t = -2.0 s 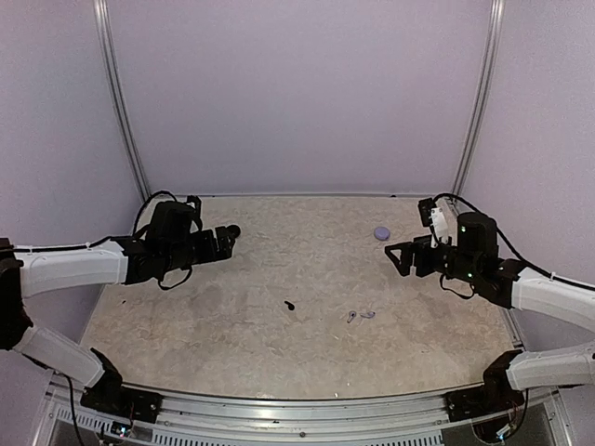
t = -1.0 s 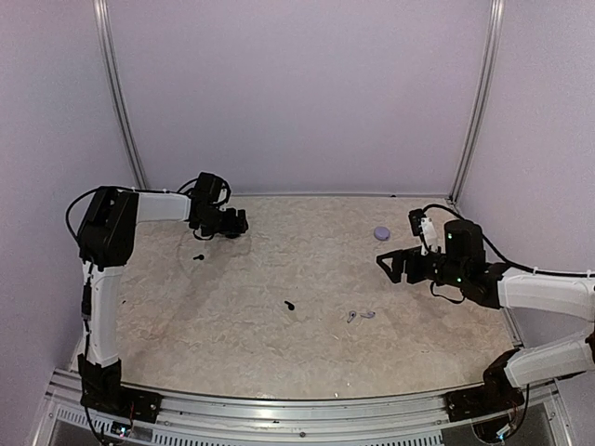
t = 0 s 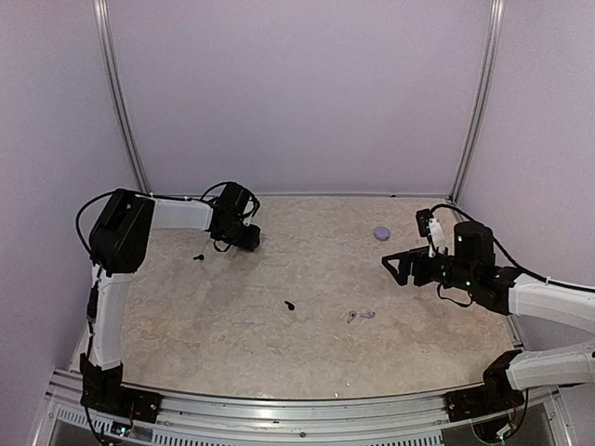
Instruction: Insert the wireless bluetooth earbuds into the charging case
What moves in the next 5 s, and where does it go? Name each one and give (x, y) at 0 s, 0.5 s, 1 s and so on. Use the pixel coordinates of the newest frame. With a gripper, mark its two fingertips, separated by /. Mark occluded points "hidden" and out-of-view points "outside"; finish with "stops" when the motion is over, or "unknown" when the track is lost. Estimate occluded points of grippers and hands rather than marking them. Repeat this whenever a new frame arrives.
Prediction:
black charging case: (252, 242) (284, 253) (306, 265) (323, 278) (340, 291) (342, 295) (340, 281) (333, 255) stops
robot's left gripper: (244, 241)/(257, 245) (273, 252)/(286, 262) (313, 263)/(321, 287) (322, 267)/(328, 293) (324, 273)/(329, 299) (326, 277)/(329, 304) (321, 260)/(333, 298) (307, 242)/(331, 277) (316, 250)/(335, 280) (323, 243)/(341, 270) (323, 242)/(342, 269)
robot's right gripper: (383, 260)/(409, 253) (377, 272)/(397, 265) (376, 278)/(385, 276) (363, 287)/(368, 285) (335, 288)/(341, 284) (324, 296)/(328, 292) (329, 284)/(331, 282) (332, 262)/(335, 261) stops

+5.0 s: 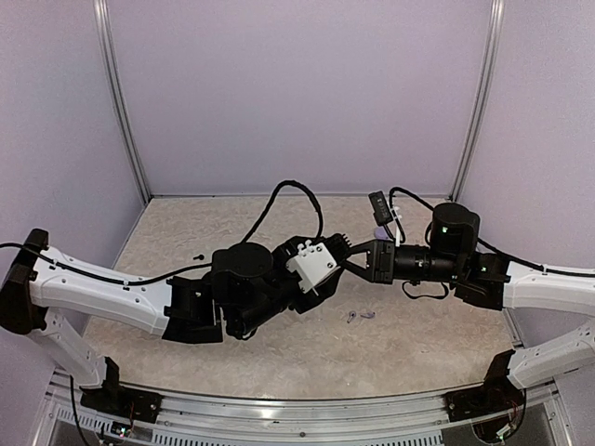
black charging case: (335, 255) (335, 255) (335, 263) (333, 274) (331, 282) (332, 282) (337, 274) (352, 263) (352, 267) (351, 272) (352, 277)
robot's left gripper: (323, 242)/(342, 270) (325, 244)/(340, 266) (325, 255)/(336, 279) (325, 264)/(332, 290) (327, 271)/(332, 297) (328, 271)/(332, 297) (311, 259)/(324, 314) (291, 243)/(316, 298) (310, 237)/(334, 281) (317, 234)/(339, 273) (303, 218)/(325, 253)
robot's right gripper: (333, 258)/(336, 257) (333, 258)/(336, 258) (338, 265)/(345, 262) (340, 281)/(343, 280) (335, 286)/(337, 286) (332, 292)/(334, 292) (338, 285)/(339, 283) (354, 275)/(354, 268) (355, 281)/(355, 271) (354, 287)/(353, 277) (356, 294)/(355, 284)

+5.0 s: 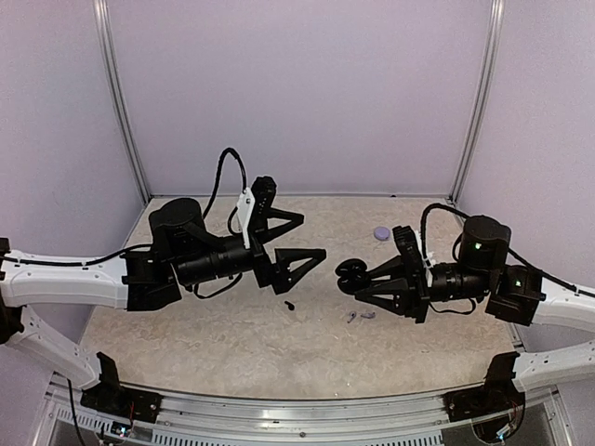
black charging case: (352, 277) (353, 279) (353, 282) (353, 284) (353, 281) (353, 281) (356, 280) (365, 274) (370, 272) stops
black earbud: hidden hidden hidden (199, 257) (199, 257) (199, 257) (199, 258) (201, 260) (222, 270) (245, 297) (260, 320)
robot's left gripper: (302, 219)/(324, 254) (322, 235)/(335, 274) (326, 236)/(343, 271) (235, 190)/(261, 198) (200, 221)/(224, 220) (198, 243)/(219, 245) (192, 254)/(211, 255) (200, 258)/(212, 259) (220, 268)/(229, 269) (240, 286)/(245, 288) (265, 328)/(269, 331)
robot's right gripper: (356, 294)/(356, 283) (356, 296)/(356, 285) (356, 299)/(356, 288) (357, 301)/(357, 290) (356, 298)/(356, 288) (355, 297)/(356, 287) (357, 296)/(358, 286) (366, 291)/(367, 281) (371, 290)/(372, 280) stops

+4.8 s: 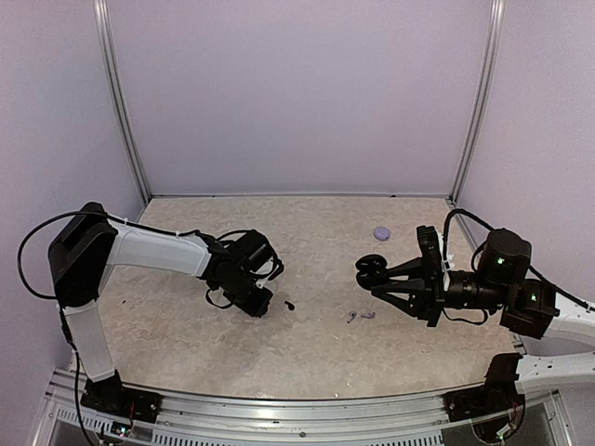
black charging case: (372, 272) (371, 273) (370, 275) (370, 276) (367, 275) (357, 270) (350, 260) (340, 257) (336, 251) stops
black earbud: (259, 314) (260, 328) (260, 337) (258, 337) (259, 317) (269, 255) (281, 242) (310, 251) hidden hidden hidden
robot's left gripper: (260, 310)/(264, 313) (251, 331)/(262, 339) (255, 324)/(265, 331) (259, 331)/(265, 337) (263, 327)/(267, 331) (271, 243)/(275, 246) (274, 222)/(276, 227) (311, 246)/(314, 252) (327, 244)/(330, 251) (333, 242)/(337, 249) (331, 238)/(335, 245)
robot's right gripper: (373, 289)/(374, 279) (371, 290)/(372, 281) (371, 291)/(372, 282) (371, 292)/(373, 283) (371, 294)/(373, 285) (358, 288)/(359, 277) (348, 276)/(351, 264) (337, 277)/(339, 264) (332, 265)/(336, 253) (328, 270)/(331, 258) (328, 270)/(332, 258)

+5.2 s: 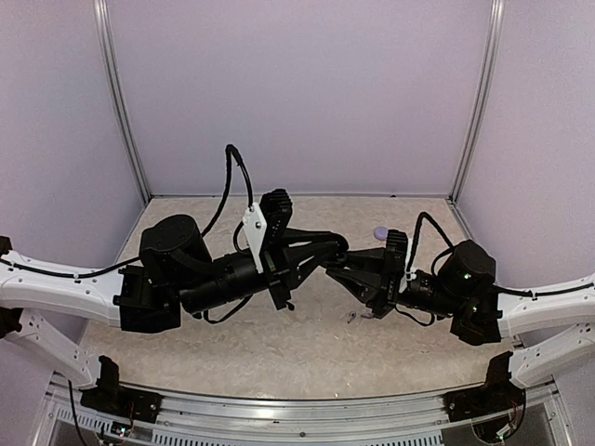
black charging case: (334, 251) (334, 250) (332, 244) (331, 243) (336, 239) (336, 255) (328, 284) (322, 295) (322, 297) stops
robot's left gripper: (331, 238)/(335, 245) (334, 240)/(338, 247) (329, 236)/(334, 242) (330, 240)/(337, 250) (320, 241)/(343, 281) (274, 216)/(307, 271) (297, 238)/(317, 297) (304, 246)/(320, 300) (300, 243)/(317, 298) (295, 249)/(305, 310) (310, 267)/(316, 326)
robot's right gripper: (328, 269)/(332, 257) (329, 267)/(332, 256) (327, 259)/(332, 249) (327, 259)/(331, 249) (333, 254)/(337, 243) (337, 269)/(339, 258) (329, 305)/(328, 293) (326, 315)/(323, 303) stops

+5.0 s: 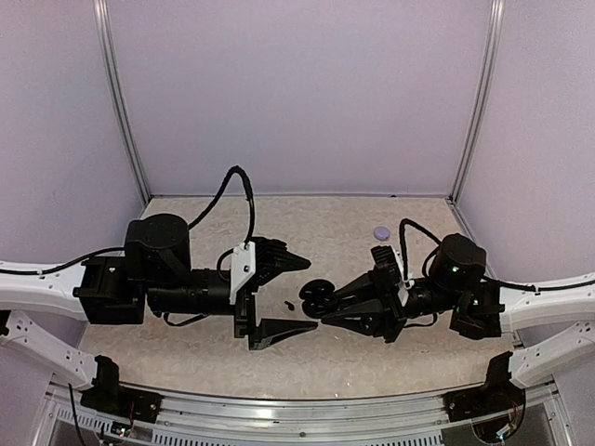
black charging case: (318, 299) (317, 302) (316, 304) (315, 303) (314, 304) (312, 306) (314, 306) (324, 291) (351, 271) (363, 267) (367, 268)
robot's left gripper: (309, 266)/(316, 326) (310, 266)/(316, 324) (311, 262)/(318, 319) (314, 262)/(322, 315) (318, 263)/(326, 314) (323, 263)/(332, 313) (324, 259)/(334, 308) (328, 255)/(337, 310) (269, 200)/(292, 221) (270, 281)/(296, 290) (271, 282)/(288, 303)
robot's right gripper: (323, 318)/(320, 305) (322, 321)/(319, 308) (321, 322)/(318, 310) (321, 323)/(318, 310) (319, 323)/(316, 311) (317, 326)/(314, 314) (318, 326)/(316, 314) (325, 312)/(323, 299) (352, 288)/(353, 278) (361, 282)/(364, 273) (366, 281)/(369, 273)

